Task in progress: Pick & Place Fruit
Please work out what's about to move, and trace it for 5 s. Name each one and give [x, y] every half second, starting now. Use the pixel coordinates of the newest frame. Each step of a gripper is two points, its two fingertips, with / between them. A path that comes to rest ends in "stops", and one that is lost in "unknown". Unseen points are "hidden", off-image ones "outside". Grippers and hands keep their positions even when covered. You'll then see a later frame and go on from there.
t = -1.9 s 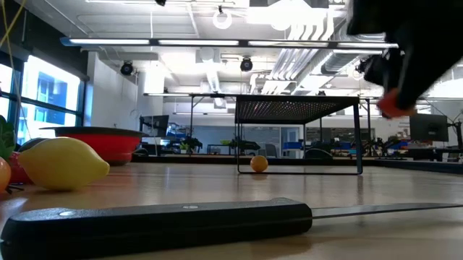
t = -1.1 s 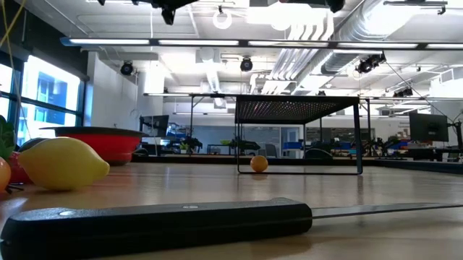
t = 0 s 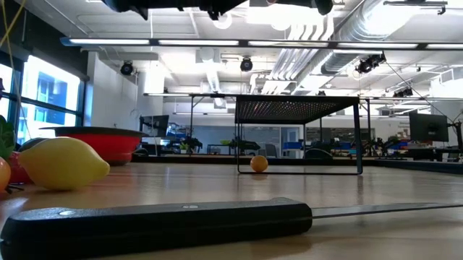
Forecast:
small red-orange fruit: [272, 0] [271, 0] [272, 0] [272, 0] [273, 0] [272, 0] [254, 3] [204, 29] [147, 62] [132, 91] [126, 112]
robot's left gripper: outside outside outside outside outside outside outside [209, 10]/[209, 10] [153, 56]/[153, 56] [144, 86]/[144, 86] [135, 109]/[135, 109]
robot's right gripper: outside outside outside outside outside outside outside/[293, 5] [297, 18]/[305, 29] stops

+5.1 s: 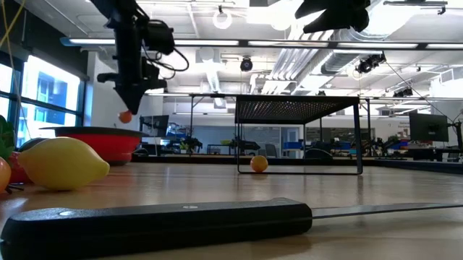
robot's left gripper: [134, 113]/[134, 113] [132, 127]/[133, 127] [127, 125]/[134, 128] [144, 114]/[150, 115] [160, 90]/[161, 90] [166, 64]/[166, 64] [161, 51]/[161, 51] [143, 21]/[143, 21] outside [110, 5]/[109, 4] [105, 44]/[105, 44]
robot's right gripper: [296, 17]/[305, 30] [296, 17]/[305, 30] [296, 17]/[305, 30] [296, 17]/[305, 30] [296, 17]/[305, 30] [296, 17]/[305, 30] [298, 18]/[302, 26] [300, 21]/[300, 21] stops

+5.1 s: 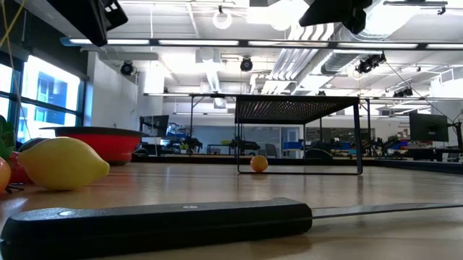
robot's left gripper: [105, 44]/[104, 44] [114, 55]/[96, 33] [106, 55]/[73, 19] [105, 56]/[75, 18] [102, 91]/[74, 69] [86, 142]/[51, 136] [83, 166]/[46, 171] [96, 164]/[58, 167] [93, 165]/[52, 168] [88, 165]/[36, 173] [93, 165]/[37, 172]

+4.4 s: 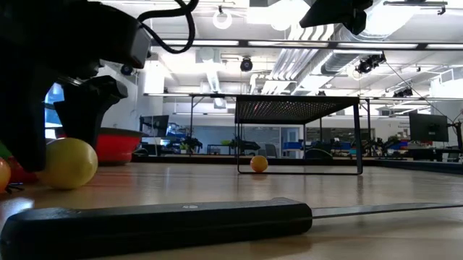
yellow lemon: [66, 163] [63, 163] [61, 163] [66, 163] [73, 163] [67, 163] [62, 163] [63, 163] [68, 163] [100, 118] [132, 73]
robot's left gripper: [86, 166]/[38, 173] [90, 165]/[35, 173] [98, 164]/[42, 171] [93, 165]/[35, 173] [86, 181]/[24, 196] [95, 180]/[34, 194] [90, 182]/[36, 194] [89, 182]/[39, 193] [90, 182]/[44, 192] [93, 176]/[50, 183] [140, 100]/[120, 97]

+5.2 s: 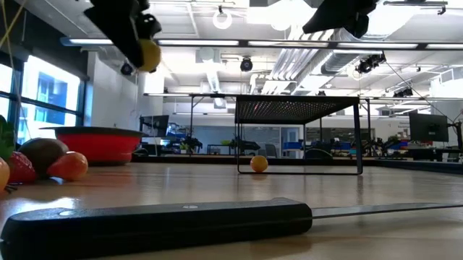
yellow lemon: [145, 55] [134, 73] [122, 90] [116, 101] hidden hidden hidden hidden hidden hidden hidden
robot's left gripper: [154, 73]/[143, 68] [152, 57]/[158, 57] [128, 84]/[139, 88] [106, 114]/[119, 120] [110, 127]/[124, 131] [110, 126]/[128, 131] [129, 113]/[146, 117] [136, 97]/[143, 99] [116, 91]/[116, 86] [83, 78]/[79, 71] [65, 95]/[64, 94]

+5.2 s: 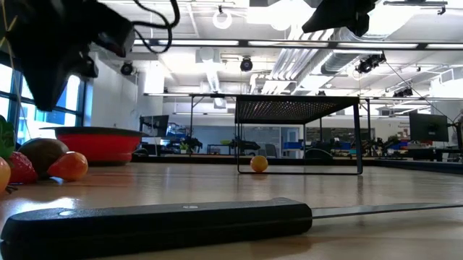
robot's left gripper: [47, 111]/[46, 111] [27, 135]/[27, 135] [9, 140]/[9, 140] [17, 160]/[17, 160] [40, 161]/[40, 161] [90, 124]/[90, 124] [88, 110]/[88, 110] [77, 108]/[72, 110] [59, 112]/[56, 118] [41, 152]/[23, 152] [43, 176]/[28, 181]

